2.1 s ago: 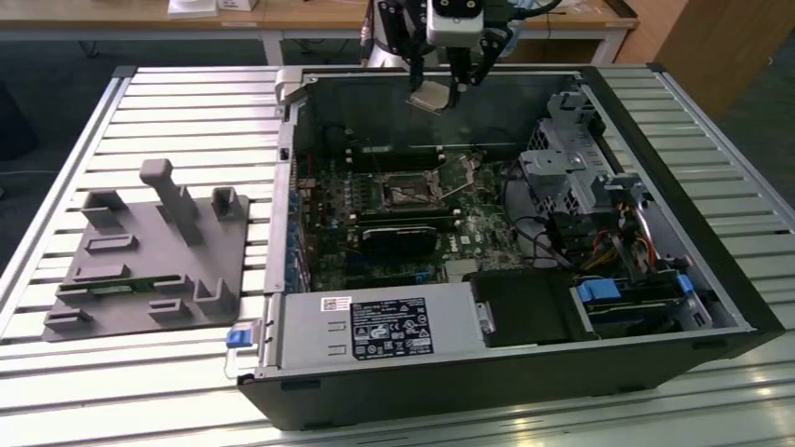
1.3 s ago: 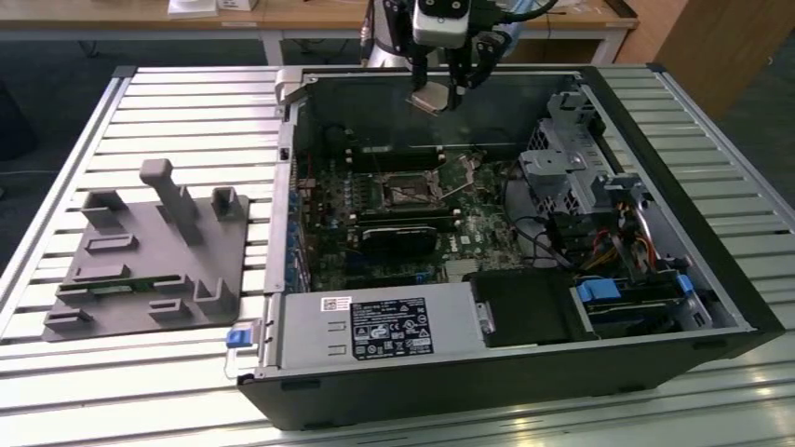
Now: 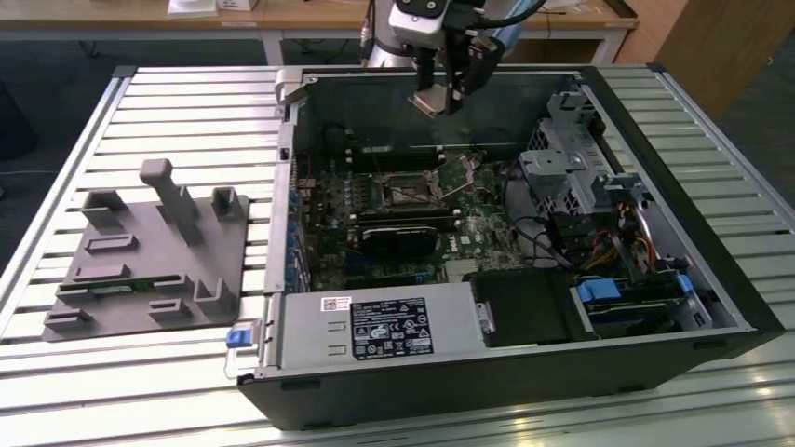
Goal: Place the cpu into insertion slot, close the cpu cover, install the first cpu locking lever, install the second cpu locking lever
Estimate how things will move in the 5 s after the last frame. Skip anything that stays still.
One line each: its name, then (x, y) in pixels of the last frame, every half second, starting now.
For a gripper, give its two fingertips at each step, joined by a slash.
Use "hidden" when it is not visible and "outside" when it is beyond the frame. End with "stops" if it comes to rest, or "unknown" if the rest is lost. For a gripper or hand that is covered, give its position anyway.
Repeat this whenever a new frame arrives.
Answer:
silver CPU chip: (431, 101) (431, 101) (431, 102) (430, 103) (430, 105) (430, 106) (429, 109) (428, 112) (427, 116) (426, 120) (425, 125)
gripper: (450, 121)/(425, 102) (449, 123)/(427, 102) (449, 125)/(429, 103) (448, 126)/(431, 104) (447, 128)/(432, 105) (445, 130)/(433, 106) (444, 133)/(432, 109) (442, 136)/(431, 112) (441, 140)/(431, 116) (439, 144)/(431, 120) (437, 148)/(429, 125)

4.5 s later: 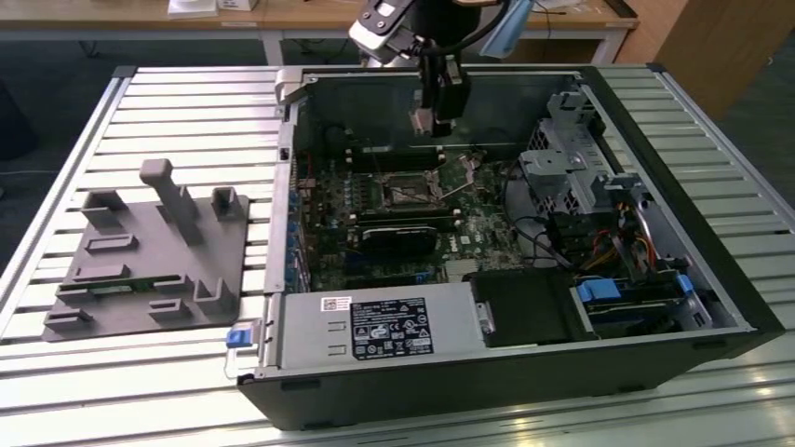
silver CPU chip: (426, 120) (425, 125) (425, 129) (424, 133) (422, 138) (421, 144) (420, 147) (420, 150) stops
gripper: (439, 144)/(431, 120) (437, 148)/(429, 125) (436, 153)/(429, 129) (436, 157)/(429, 133) (435, 161)/(428, 138) (434, 166)/(427, 143) (434, 170)/(426, 147) (433, 171)/(426, 148) stops

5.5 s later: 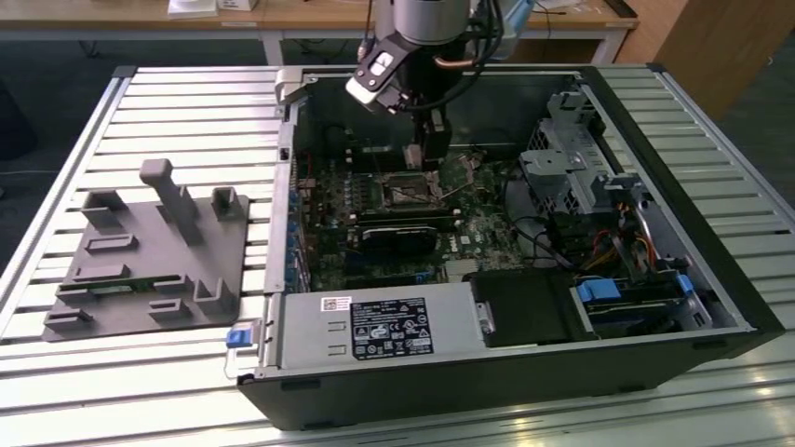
silver CPU chip: (416, 155) (416, 157) (416, 158) (414, 160) (414, 161) (413, 164) (412, 166) (411, 169) (410, 171) (409, 175) (408, 178)
gripper: (428, 177)/(422, 154) (428, 178)/(422, 156) (427, 179)/(422, 157) (426, 181)/(420, 158) (425, 182)/(419, 160) (423, 184)/(418, 162) (421, 186)/(416, 164) (419, 189)/(414, 167) (417, 191)/(413, 169) (417, 194)/(412, 173) (416, 198)/(411, 176)

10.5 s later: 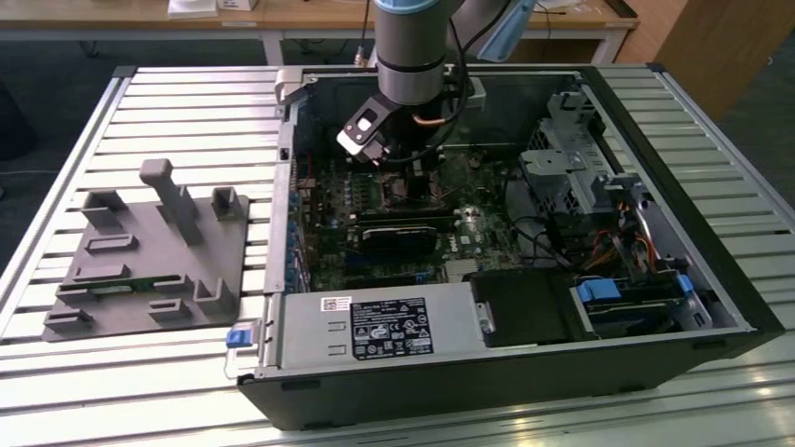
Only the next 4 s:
gripper: (413, 209)/(408, 187) (413, 210)/(408, 185) (413, 209)/(408, 184) (413, 209)/(408, 184) (413, 208)/(408, 183) (413, 206)/(408, 182) (413, 203)/(408, 178) (414, 197)/(409, 171) (414, 195)/(409, 170)

